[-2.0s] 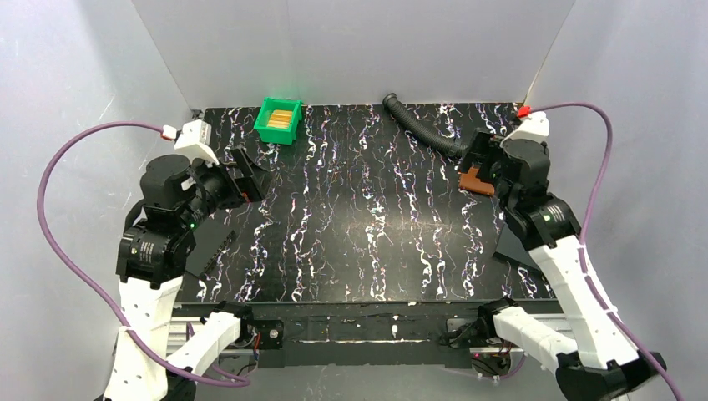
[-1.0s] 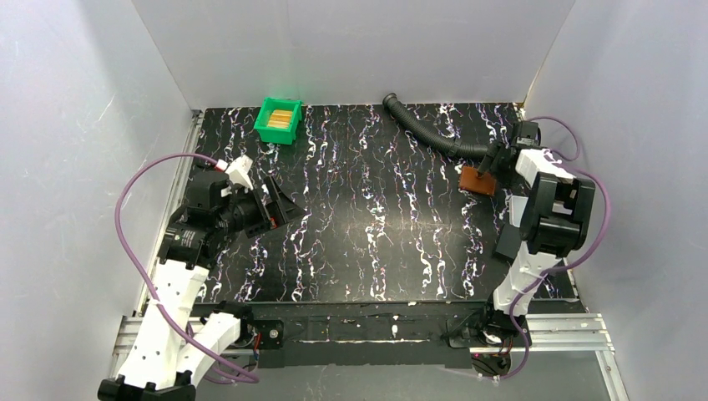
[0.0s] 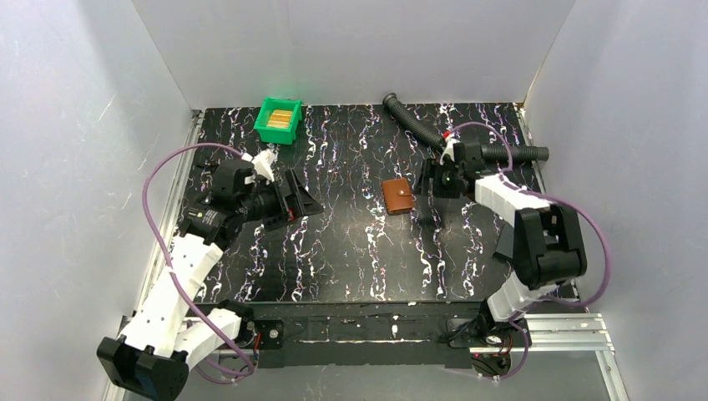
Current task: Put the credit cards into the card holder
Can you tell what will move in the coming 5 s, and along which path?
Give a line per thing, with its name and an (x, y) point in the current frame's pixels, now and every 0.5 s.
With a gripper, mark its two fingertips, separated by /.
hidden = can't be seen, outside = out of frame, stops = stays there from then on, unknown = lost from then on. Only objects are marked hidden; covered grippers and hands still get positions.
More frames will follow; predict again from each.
brown leather card holder: (397, 196) (397, 196) (383, 199) (368, 200) (354, 198) (342, 205) (330, 210) (329, 210) (329, 209) (335, 202) (340, 205)
robot's left gripper: (298, 219)/(323, 207) (317, 226)/(343, 215) (335, 234)/(355, 216) (348, 219)/(362, 199) (353, 200)/(354, 197) (337, 206)/(340, 205) (327, 212)/(330, 212) (325, 214)/(328, 213) (324, 213)/(327, 212) (332, 203)/(335, 202) (336, 208)/(338, 207)
robot's right gripper: (415, 192)/(433, 194) (399, 186)/(408, 187) (396, 192)/(396, 192) (373, 185)/(373, 185) (367, 182)/(367, 182) (349, 178)/(362, 179) (340, 210)/(355, 208) (332, 208)/(341, 208) (337, 207)/(337, 207) (367, 209)/(379, 206) (351, 205)/(364, 197)

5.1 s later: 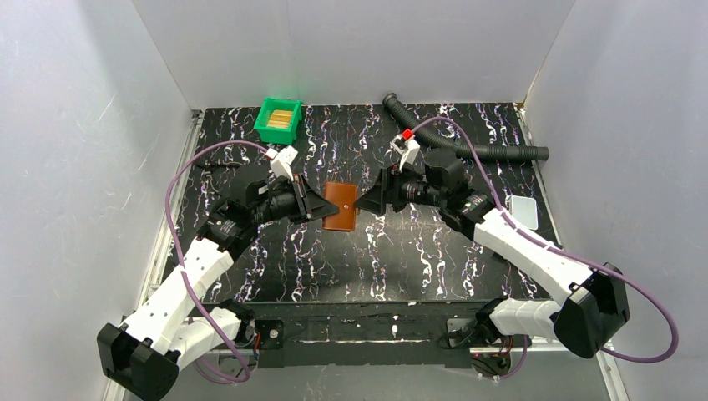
brown leather card holder: (341, 206) (341, 206) (356, 209) (404, 224) (405, 222) (409, 221) (414, 221) stops
robot's left gripper: (336, 208)/(338, 207) (337, 207)/(339, 207) (329, 212)/(343, 207) (352, 243)/(371, 237) (372, 240)/(387, 234) (378, 234)/(395, 227) (389, 223)/(401, 219) (407, 222)/(416, 220) (405, 228)/(413, 226) (383, 237)/(393, 235) (377, 236)/(392, 232)
robot's right gripper: (354, 203)/(368, 197) (358, 209)/(364, 206) (377, 204)/(377, 204) (409, 222)/(409, 222) (430, 222)/(430, 222) (448, 230)/(448, 230) (444, 222)/(454, 224) (436, 189)/(456, 192) (413, 200)/(426, 202) (398, 219)/(420, 216) (403, 222)/(423, 219)

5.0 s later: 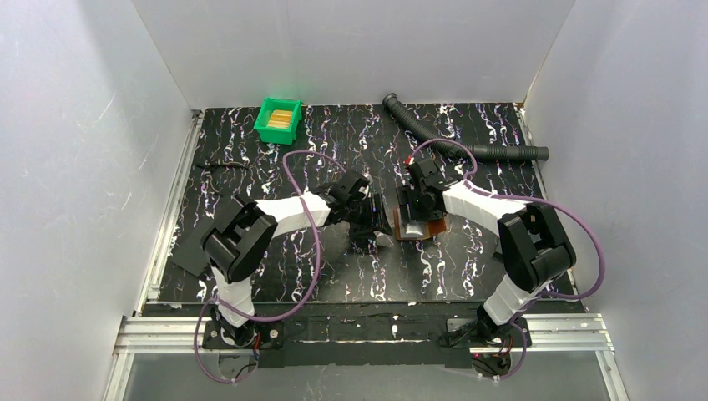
brown leather card holder: (419, 224) (418, 223) (416, 223) (413, 225) (417, 226) (426, 225) (427, 226) (423, 225) (419, 225) (414, 223) (405, 226)
robot's left gripper: (376, 237)/(391, 233) (375, 234)/(391, 229) (379, 233)/(395, 228) (381, 231)/(392, 227) (380, 230)/(392, 226) (379, 230)/(392, 227) (372, 237)/(388, 233) (371, 238)/(388, 234) (371, 238)/(389, 234) (371, 237)/(387, 232) (395, 221)/(407, 218)
robot's right gripper: (403, 222)/(423, 219) (401, 224)/(421, 221) (403, 219)/(416, 221) (404, 219)/(412, 224) (407, 217)/(416, 224) (423, 215)/(445, 219) (413, 217)/(441, 216) (406, 221)/(433, 218) (408, 222)/(425, 221) (411, 214)/(416, 214) (411, 219)/(411, 220)

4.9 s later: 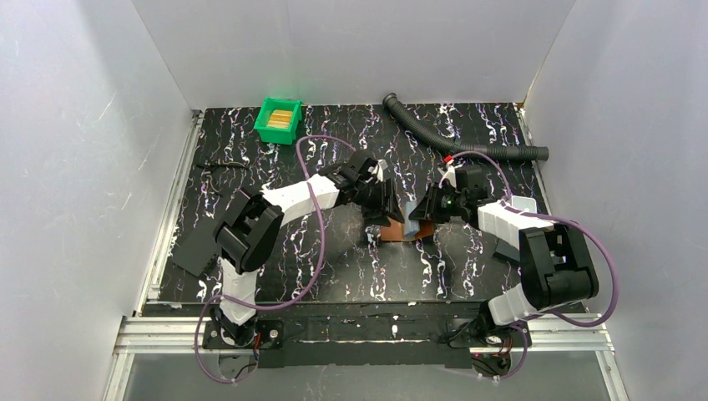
robot's left gripper: (391, 224)/(403, 221) (391, 229)/(403, 226) (392, 230)/(401, 228) (392, 230)/(402, 228) (391, 231)/(403, 228) (391, 231)/(403, 228) (391, 231)/(403, 228) (391, 232)/(403, 228) (363, 224)/(378, 219) (377, 229)/(390, 224) (382, 238)/(393, 234)

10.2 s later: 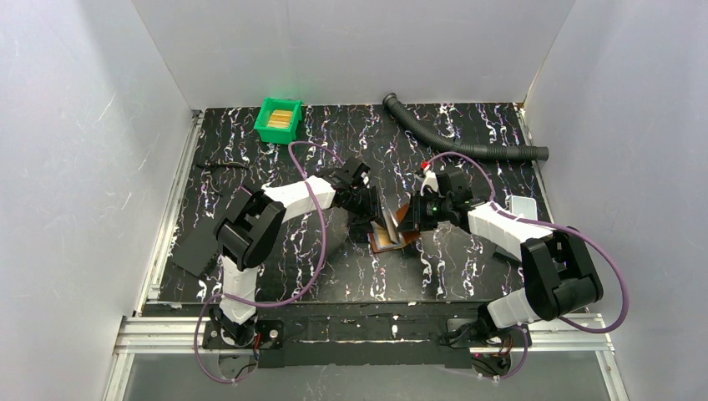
robot's left gripper: (375, 231)/(386, 227) (386, 223)/(395, 220) (401, 215)/(408, 213) (383, 224)/(396, 219) (350, 235)/(371, 228) (349, 237)/(370, 230) (348, 239)/(370, 231) (355, 242)/(375, 234) (369, 239)/(381, 234) (385, 233)/(398, 228) (389, 233)/(400, 228)
robot's right gripper: (398, 228)/(399, 228) (406, 226)/(408, 226) (407, 222)/(413, 224) (396, 230)/(411, 230) (381, 228)/(405, 221) (378, 236)/(403, 227) (382, 234)/(398, 228) (395, 229)/(408, 228) (400, 229)/(409, 232) (397, 224)/(402, 230) (398, 221)/(402, 227)

